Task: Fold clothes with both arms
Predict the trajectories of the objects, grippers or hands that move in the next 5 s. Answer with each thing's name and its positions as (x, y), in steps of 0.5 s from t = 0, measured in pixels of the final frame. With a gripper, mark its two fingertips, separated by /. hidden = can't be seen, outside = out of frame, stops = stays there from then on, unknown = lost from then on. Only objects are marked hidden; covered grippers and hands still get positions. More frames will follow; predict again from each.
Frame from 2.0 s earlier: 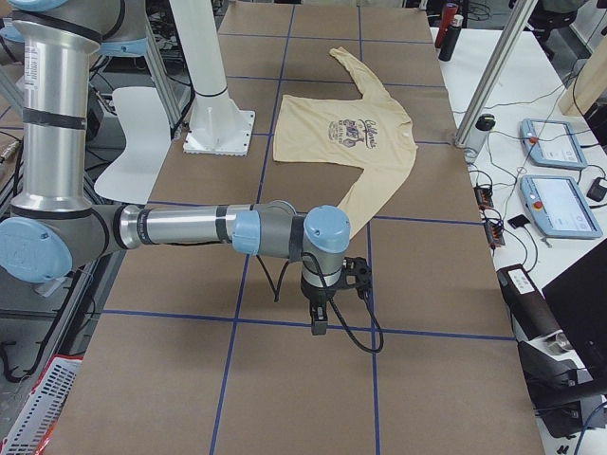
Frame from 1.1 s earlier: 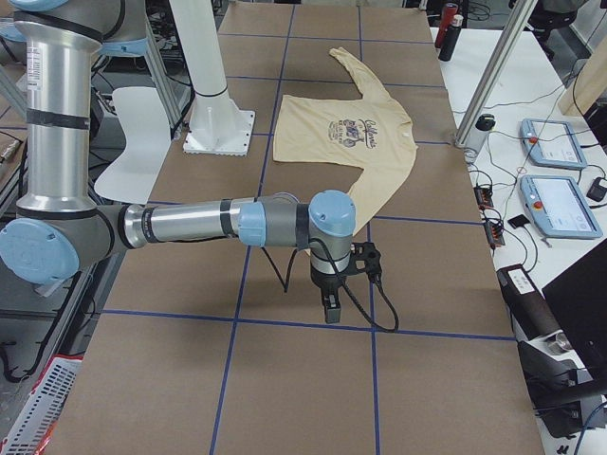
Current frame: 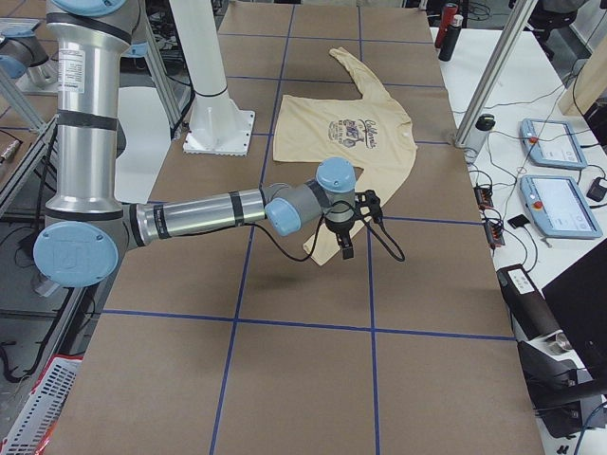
pale yellow long-sleeve shirt: (356, 141) (356, 141) (356, 141) (356, 141) (356, 141) (356, 141) (356, 140) (356, 139) (355, 136) (354, 132) (352, 129)
robot's right gripper: (338, 229)/(346, 256) (333, 229)/(337, 253) (327, 240)/(329, 262) (320, 249)/(322, 268) (319, 251)/(320, 266) (320, 255)/(320, 258) (322, 239)/(322, 240) (337, 192)/(337, 192) (359, 133)/(359, 134) (375, 100)/(375, 100) (384, 78)/(384, 78)

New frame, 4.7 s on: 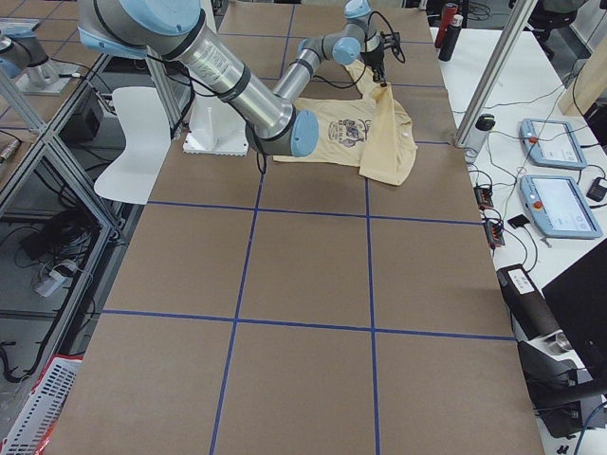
robot's left gripper: outside outside outside outside outside (356, 9)/(348, 17) (352, 19)/(345, 27) (349, 28)/(343, 36) (345, 40)/(341, 47) (342, 47)/(339, 52) (342, 48)/(339, 52)
robot's right gripper: (384, 86)/(384, 86) (377, 76)/(377, 76) (371, 71)/(371, 73) (376, 56)/(373, 69) (381, 63)/(378, 77) (384, 103)/(384, 119) (370, 157)/(375, 177) (350, 194)/(358, 218) (347, 200)/(355, 224) stops

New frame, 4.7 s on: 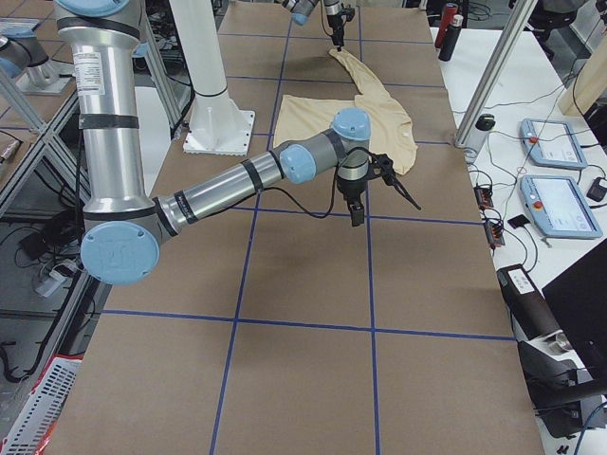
robot's left gripper: (342, 48)/(339, 52) (342, 48)/(339, 52) (342, 49)/(340, 52) (342, 49)/(340, 52) (341, 51)/(341, 51) (342, 49)/(342, 49) (346, 37)/(346, 37) (357, 25)/(357, 25) (370, 36)/(370, 36) (379, 72)/(379, 72) (373, 119)/(373, 120)

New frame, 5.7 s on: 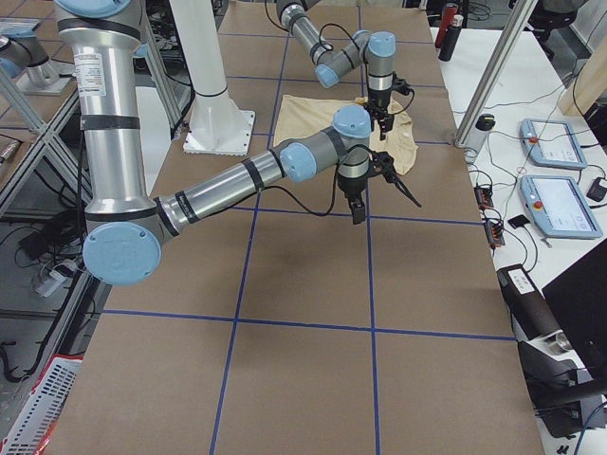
robot's left gripper: (371, 134)/(381, 141) (367, 127)/(377, 137) (346, 98)/(348, 108) (326, 72)/(322, 81) (311, 72)/(306, 80) (294, 82)/(290, 89) (290, 89)/(288, 95) (288, 93)/(287, 97) (286, 95)/(285, 99) stops
robot's right gripper: (348, 198)/(356, 222) (349, 196)/(357, 220) (346, 176)/(349, 199) (321, 150)/(320, 172) (289, 144)/(286, 164) (279, 146)/(276, 166) stops

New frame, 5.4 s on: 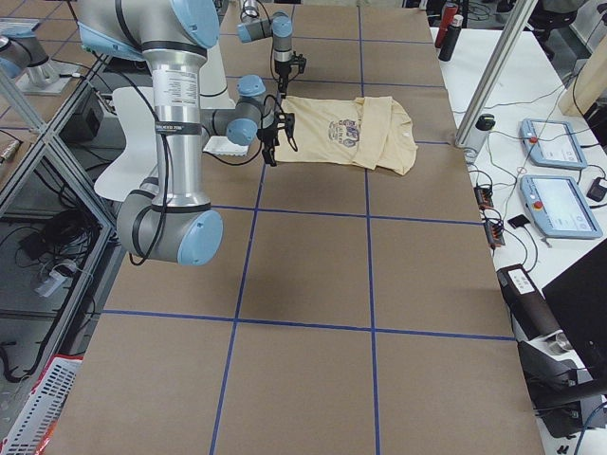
pale yellow long-sleeve shirt: (346, 133) (346, 133) (346, 133) (346, 133) (346, 133) (346, 133) (346, 133) (346, 133) (346, 132) (345, 131) (329, 127)
robot's left gripper: (284, 98)/(284, 100) (284, 98)/(284, 98) (284, 98)/(284, 98) (283, 97)/(283, 97) (283, 97)/(283, 97) (283, 97)/(283, 97) (283, 97)/(283, 97) (283, 97)/(283, 97) (283, 96)/(283, 97) (282, 95)/(282, 95) (271, 79)/(271, 79)
robot's right gripper: (277, 147)/(274, 165) (277, 147)/(274, 165) (275, 146)/(272, 164) (275, 145)/(273, 159) (277, 149)/(275, 159) (280, 152)/(278, 160) (280, 155)/(279, 162) (278, 155)/(277, 162) (277, 156)/(277, 161) (279, 156)/(279, 156) (269, 138)/(269, 138)

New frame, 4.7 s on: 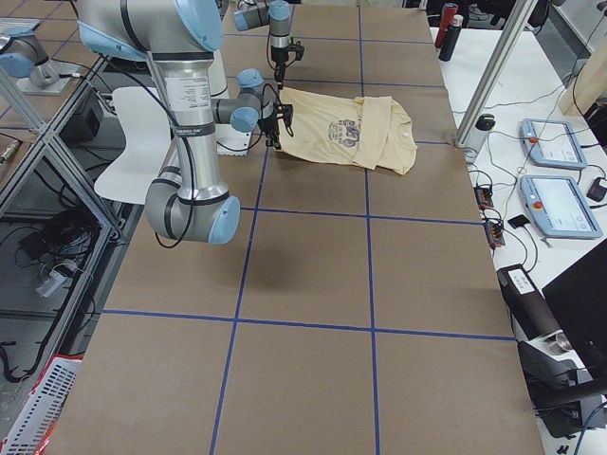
pale yellow long-sleeve shirt: (345, 131) (314, 124) (299, 122) (309, 125) (315, 128) (319, 129) stops
robot's left gripper: (280, 90)/(280, 90) (258, 62)/(257, 62) (247, 52)/(247, 52) (284, 68)/(284, 69) (316, 63)/(316, 63) (336, 70)/(336, 70) (342, 80)/(342, 81) (344, 84)/(344, 87) (345, 77)/(343, 87) (342, 76)/(340, 85) (315, 83)/(312, 93)
robot's right gripper: (278, 149)/(278, 149) (251, 126)/(251, 126) (244, 122)/(244, 122) (286, 129)/(286, 129) (318, 128)/(318, 128) (340, 130)/(340, 130) (351, 145)/(351, 146) (353, 145)/(353, 153) (354, 138)/(353, 154) stops

